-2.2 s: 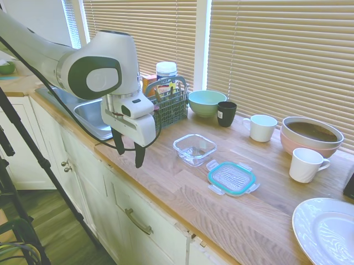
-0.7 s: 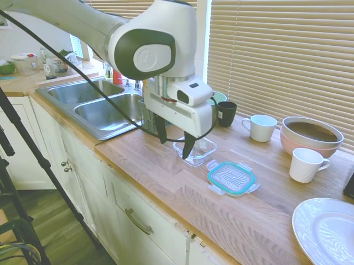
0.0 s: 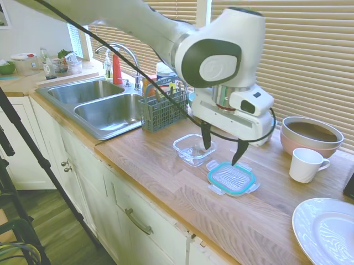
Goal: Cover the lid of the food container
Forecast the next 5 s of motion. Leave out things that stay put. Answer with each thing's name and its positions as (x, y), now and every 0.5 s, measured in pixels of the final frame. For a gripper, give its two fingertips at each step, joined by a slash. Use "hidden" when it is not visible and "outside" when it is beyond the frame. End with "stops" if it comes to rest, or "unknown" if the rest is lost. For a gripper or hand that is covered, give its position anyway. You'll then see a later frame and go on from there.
clear lid with teal rim: (232, 178) (232, 178) (232, 178) (232, 178) (232, 178) (232, 178) (230, 178) (228, 177) (227, 176) (225, 176) (222, 175)
robot gripper: (207, 149)/(232, 165) (218, 157)/(242, 174) (228, 164)/(253, 183) (238, 172)/(262, 192) (237, 172)/(260, 191) (234, 171)/(256, 191) (231, 171)/(253, 191) (231, 173)/(250, 191) (235, 180)/(245, 190) (237, 184)/(242, 189) (237, 181)/(241, 185)

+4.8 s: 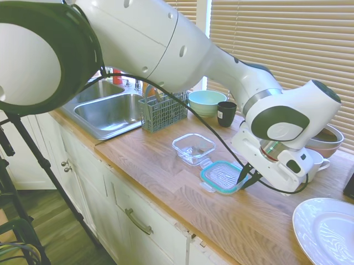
clear lid with teal rim: (223, 177) (221, 173) (216, 164) (212, 156) (211, 148) (206, 140) (201, 132) (196, 133) (195, 136) (198, 137) (200, 137)
robot gripper: (237, 184)/(241, 189) (236, 176)/(240, 180) (227, 157)/(231, 161) (219, 140)/(223, 145) (211, 129)/(215, 134) (203, 118)/(207, 122) (196, 109)/(200, 113) (188, 110)/(191, 113) (183, 114)/(187, 117) (186, 116)/(190, 118) (187, 118)/(191, 121)

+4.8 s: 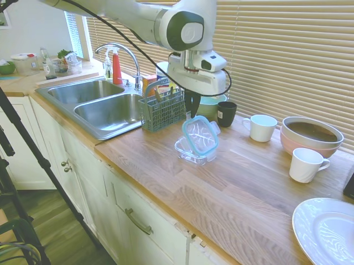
clear lid with teal rim: (200, 136) (200, 140) (202, 143) (205, 145) (211, 147) (213, 148) (211, 146) stops
square glass food container: (195, 149) (198, 150) (201, 150) (204, 151) (208, 153) stops
robot gripper: (189, 115)/(192, 118) (184, 124)/(189, 125) (184, 130)/(189, 131) (185, 135)/(189, 136) (190, 137)/(194, 137) (192, 141)/(196, 141) (189, 140)/(193, 141) (186, 138)/(191, 138) (185, 138)/(190, 139) (185, 135)/(190, 136) (186, 138)/(191, 139)

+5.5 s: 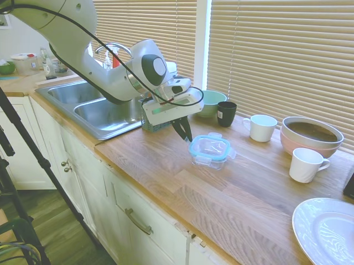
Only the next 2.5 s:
robot gripper: (186, 141)/(191, 141) (185, 139)/(195, 139) (183, 138)/(199, 136) (177, 133)/(198, 133) (163, 126)/(188, 133) (156, 135)/(181, 146)

